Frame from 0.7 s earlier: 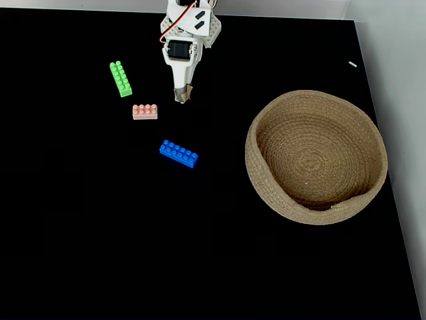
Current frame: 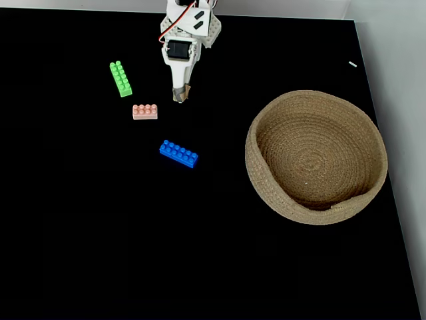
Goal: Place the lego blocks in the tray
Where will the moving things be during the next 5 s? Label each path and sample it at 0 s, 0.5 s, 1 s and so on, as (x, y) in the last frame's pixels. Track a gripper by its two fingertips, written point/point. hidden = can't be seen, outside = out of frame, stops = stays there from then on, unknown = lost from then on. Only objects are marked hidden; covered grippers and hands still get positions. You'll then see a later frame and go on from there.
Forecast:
blue lego block: (178, 154) (178, 154) (178, 154) (178, 154) (179, 155) (181, 156) (224, 127) (251, 129) (271, 140) (288, 149) (288, 149)
white robot gripper: (179, 101)/(183, 98) (180, 104)/(186, 99) (182, 106)/(189, 99) (168, 131)/(181, 116) (155, 161)/(172, 138) (164, 162)/(175, 145) (207, 132)/(216, 117) (195, 128)/(207, 109) (168, 132)/(183, 108) (143, 134)/(161, 106) (134, 126)/(147, 101)

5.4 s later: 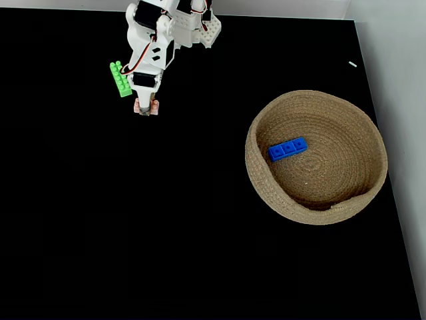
pink lego block: (146, 107) (185, 93) (296, 99) (292, 117) stops
green lego block: (120, 79) (120, 79) (120, 79) (120, 79) (120, 79) (120, 79) (163, 81) (205, 84) (257, 100) (322, 134) (313, 123)
white robot gripper: (144, 114)/(150, 101) (183, 100)/(190, 85) (296, 106)/(298, 90) (274, 120)/(277, 104) (116, 117)/(161, 96) (102, 95)/(155, 75) (152, 96)/(190, 77) (202, 97)/(225, 79) (255, 106)/(267, 89) (310, 129)/(320, 111) (246, 118)/(249, 104)

